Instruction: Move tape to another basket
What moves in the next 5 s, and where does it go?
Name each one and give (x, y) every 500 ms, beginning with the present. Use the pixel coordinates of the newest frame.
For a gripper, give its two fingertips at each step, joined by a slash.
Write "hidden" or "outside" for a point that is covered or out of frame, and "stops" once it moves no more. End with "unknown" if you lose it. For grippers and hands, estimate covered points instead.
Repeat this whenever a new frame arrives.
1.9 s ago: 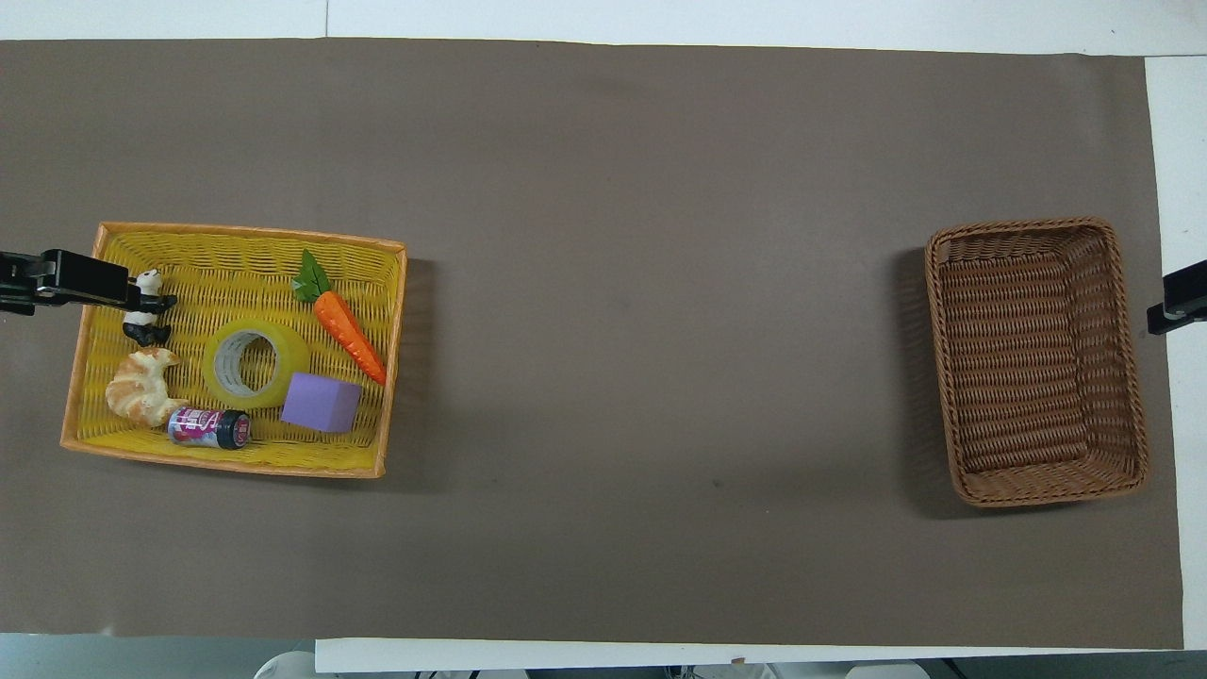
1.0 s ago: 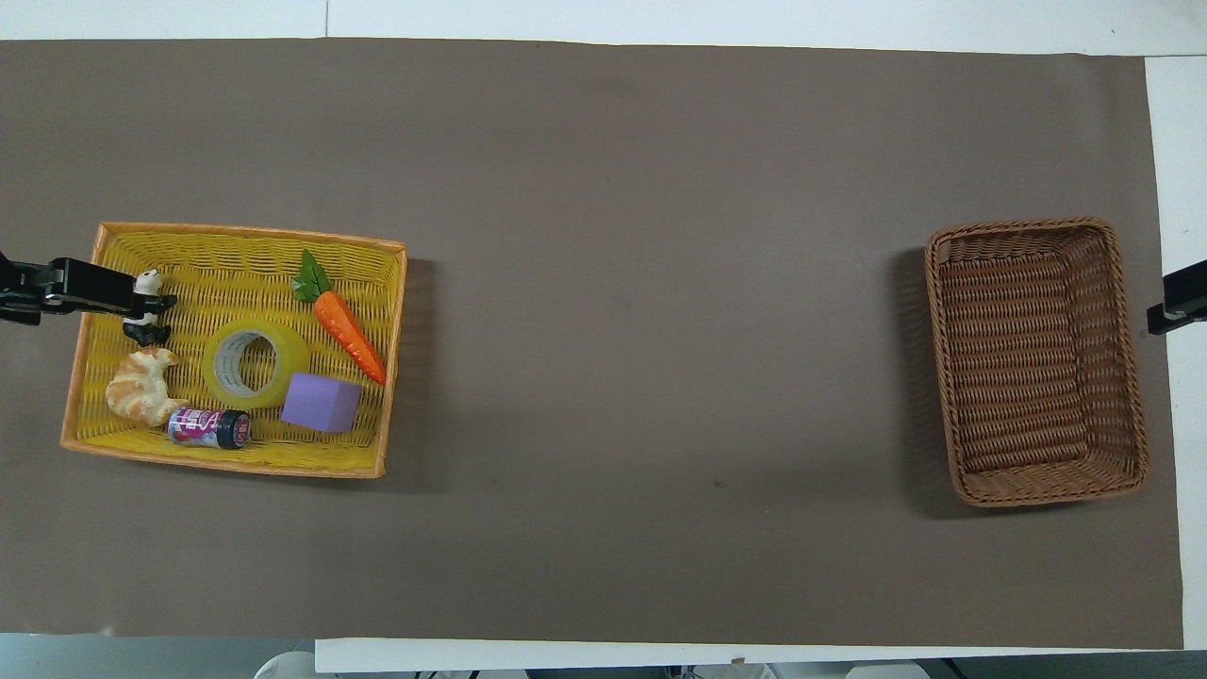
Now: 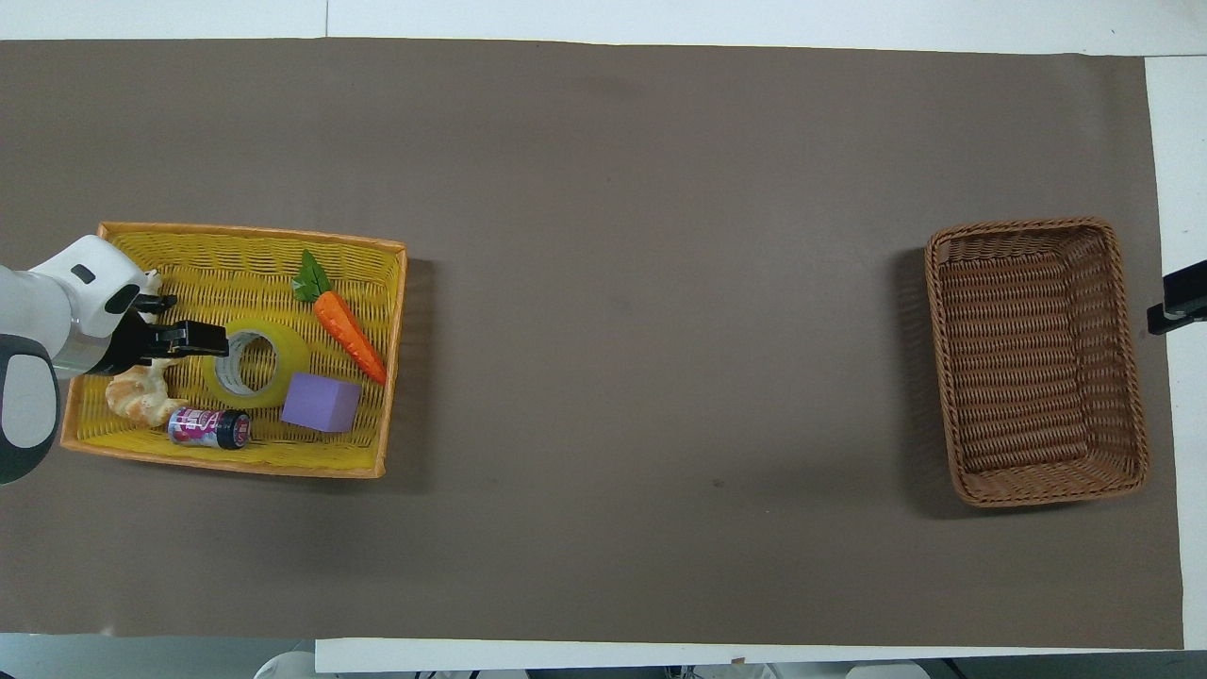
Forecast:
yellow tape roll: (256, 362) (256, 362) (256, 362) (249, 348) (294, 245) (505, 223) (539, 214) (553, 223) stops
robot's left gripper: (218, 346)/(146, 356) (236, 352)/(168, 362) (249, 376)/(197, 383) (221, 354)/(205, 357) (278, 257)/(262, 264) (497, 243)/(483, 251) (519, 229)/(504, 237) (533, 238)/(518, 245) stops
robot's right gripper: outside/(1158, 323) outside/(1158, 323) outside/(1158, 323) outside/(1158, 323) outside/(1158, 323) outside/(1148, 324) (1126, 327)/(1051, 312) (987, 280)/(951, 248) (815, 236)/(786, 200) (686, 233)/(639, 220) (645, 241)/(593, 237)

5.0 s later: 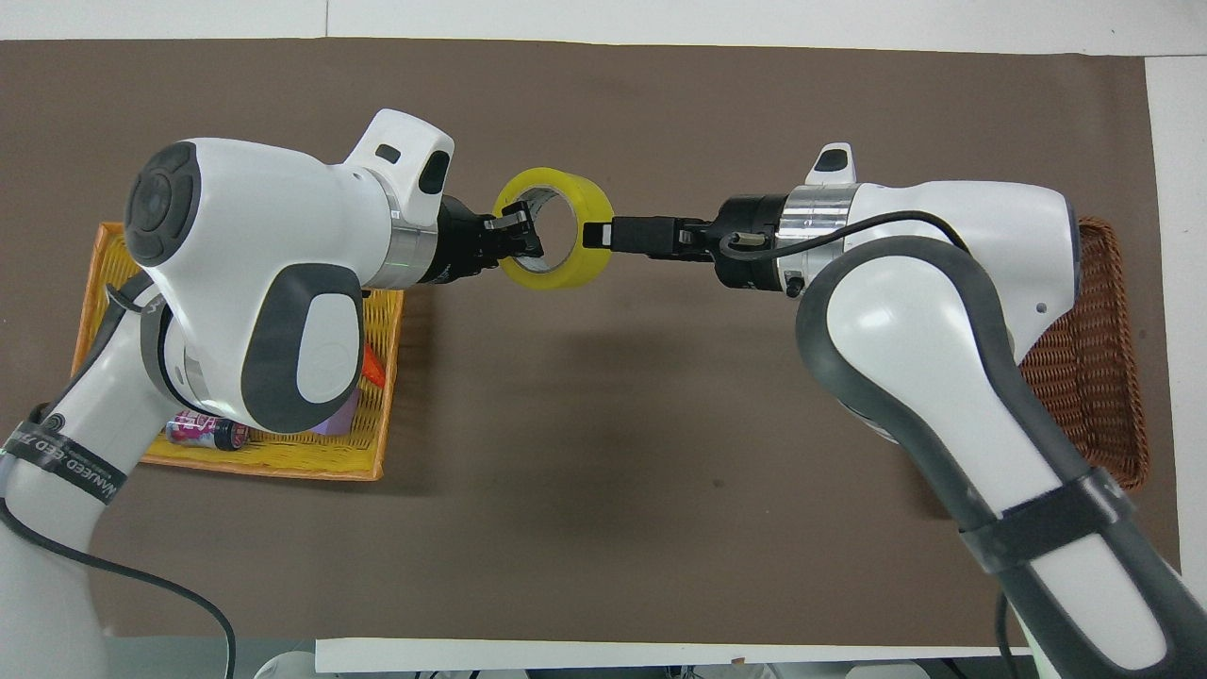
yellow tape roll: (553, 228) (554, 236) (553, 239) (550, 238) (549, 239) (553, 242) (731, 252) (933, 310) (1028, 361) (1029, 376) (1029, 384)
robot's left gripper: (534, 244)/(518, 251) (534, 250)/(518, 258) (533, 255)/(517, 263) (532, 256)/(517, 263) (530, 255)/(514, 262) (538, 239)/(501, 259) (352, 185)/(283, 230) (122, 214)/(43, 243) (98, 220)/(15, 247) (91, 239)/outside (113, 246)/(22, 249)
robot's right gripper: (644, 240)/(592, 234) (632, 231)/(586, 214) (622, 232)/(576, 216) (607, 239)/(563, 226) (597, 237)/(568, 229) (597, 237)/(569, 229) (739, 235)/(725, 224) (1023, 321)/(1027, 312) (1043, 359)/(1045, 354) (1057, 365)/(1052, 363) (1055, 371)/(1050, 373)

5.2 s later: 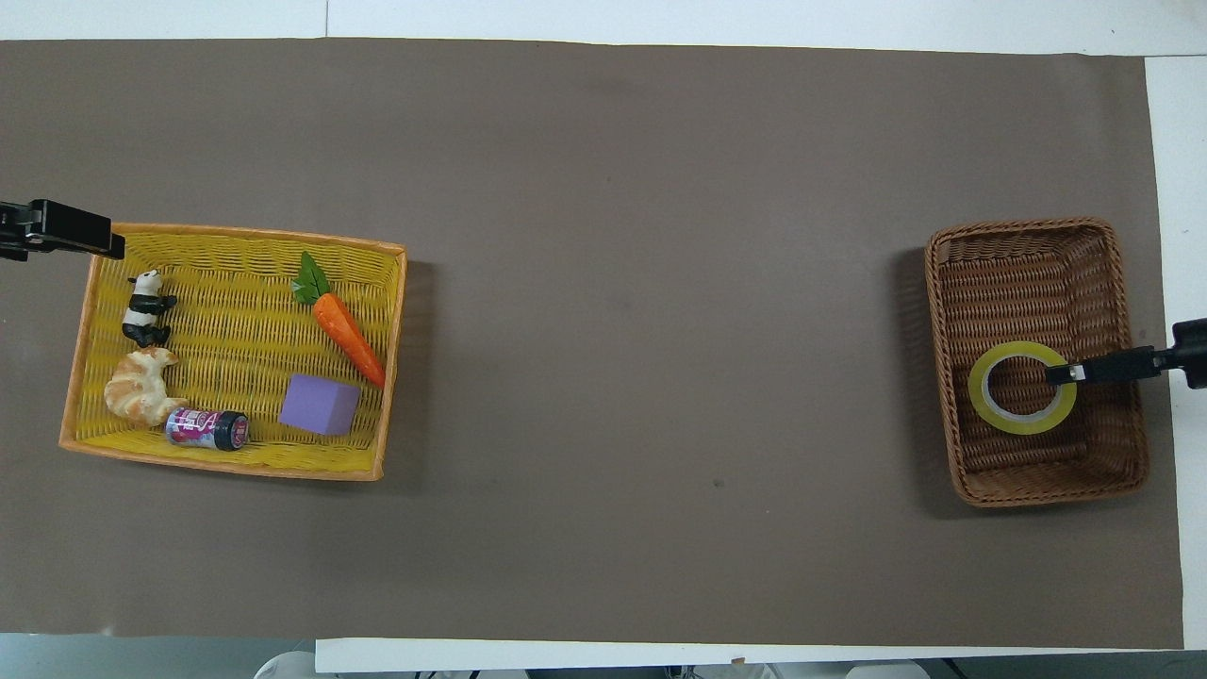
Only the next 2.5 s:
robot's left gripper: (113, 247)/(22, 249) (115, 244)/(23, 245) (110, 247)/(18, 248) (88, 250)/outside stops
robot's right gripper: (1048, 372)/(1044, 374) (1065, 361)/(1057, 368) (1132, 326)/(1102, 347) (1199, 307)/(1127, 319) outside/(1134, 327) outside/(1130, 333)

